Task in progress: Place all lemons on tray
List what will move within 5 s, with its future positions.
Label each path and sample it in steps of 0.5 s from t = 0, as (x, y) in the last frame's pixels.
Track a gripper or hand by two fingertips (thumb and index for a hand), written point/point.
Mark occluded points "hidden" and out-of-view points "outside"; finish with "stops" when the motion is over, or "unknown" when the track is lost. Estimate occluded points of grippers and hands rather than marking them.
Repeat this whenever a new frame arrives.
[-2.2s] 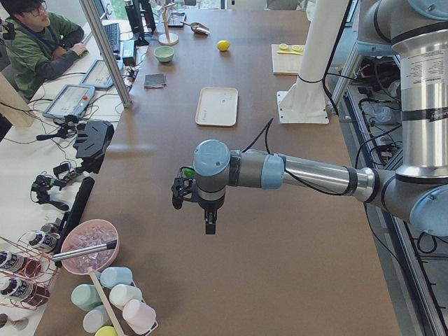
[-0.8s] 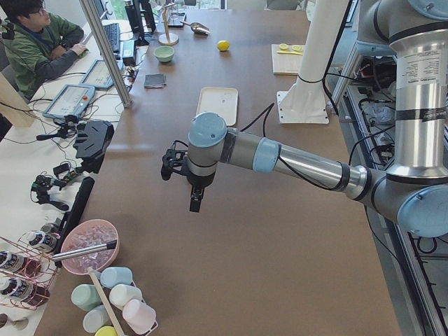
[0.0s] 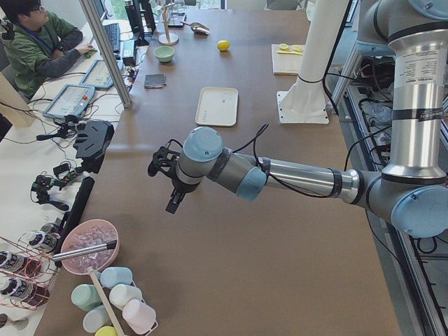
green lime: hidden hidden hidden hidden hidden hidden (190, 167) (188, 152) (195, 127) (200, 114) (202, 111)
hand on the left: (87, 46)/(95, 48) (75, 37)/(84, 41) (64, 28)/(72, 33) (53, 19)/(61, 25) (51, 18)/(60, 23) (50, 17)/(59, 22) (50, 17)/(59, 22) (51, 17)/(60, 22) (51, 18)/(61, 23) (51, 20)/(60, 25) (51, 22)/(59, 28)
robot's left gripper: (171, 208)/(183, 186) (165, 195)/(180, 176) (167, 186)/(180, 169) (170, 178)/(181, 163) (177, 177)/(187, 162) (182, 179)/(192, 165) (186, 177)/(193, 166) (185, 160)/(190, 152) (191, 129)/(194, 121) (203, 114)/(204, 106) (199, 113)/(202, 98)
robot's right gripper: outside (216, 6)/(215, 1) (210, 27)/(209, 20) (210, 33)/(209, 26) stops

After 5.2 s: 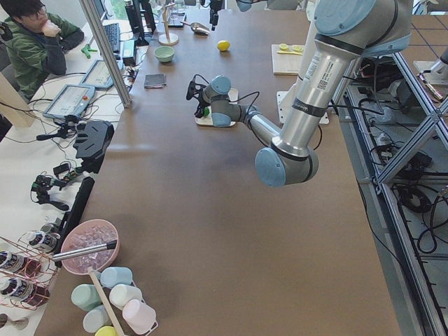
yellow lemon: (223, 45) (223, 45) (223, 45) (223, 45) (223, 45) (220, 45) (217, 57) (215, 74) (212, 91) stops
robot's left gripper: (195, 116)/(199, 100) (190, 144)/(197, 129) (190, 150)/(197, 135) (190, 150)/(197, 135) (190, 149)/(197, 134) (190, 149)/(197, 134) (190, 148)/(197, 133) (190, 148)/(197, 133) (190, 147)/(197, 132) (188, 148)/(195, 133) (170, 165)/(180, 148)
robot's right gripper: (212, 33)/(210, 26) (224, 32)/(222, 26) (222, 42)/(219, 35) (222, 48)/(218, 42) (223, 52)/(219, 45) (220, 52)/(218, 47) (214, 66)/(214, 62) (214, 88)/(217, 83) (210, 90)/(213, 82) (204, 63)/(206, 55) (208, 31)/(206, 22)

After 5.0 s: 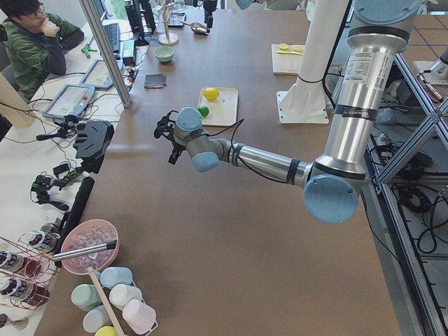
hand on the left: (48, 21)/(57, 27) (50, 20)/(60, 26) (61, 24)/(69, 30) (76, 32)/(83, 38) (87, 41)/(95, 46) stops
robot's left gripper: (170, 166)/(180, 149) (156, 203)/(171, 183) (184, 242)/(194, 216) (210, 254)/(216, 228) (214, 256)/(219, 229) stops
robot's right gripper: (208, 30)/(206, 21) (221, 14)/(217, 7) (230, 17)/(226, 11) (232, 16)/(229, 10) (231, 2)/outside (233, 2)/outside (233, 4)/outside (234, 5)/(233, 1) stops

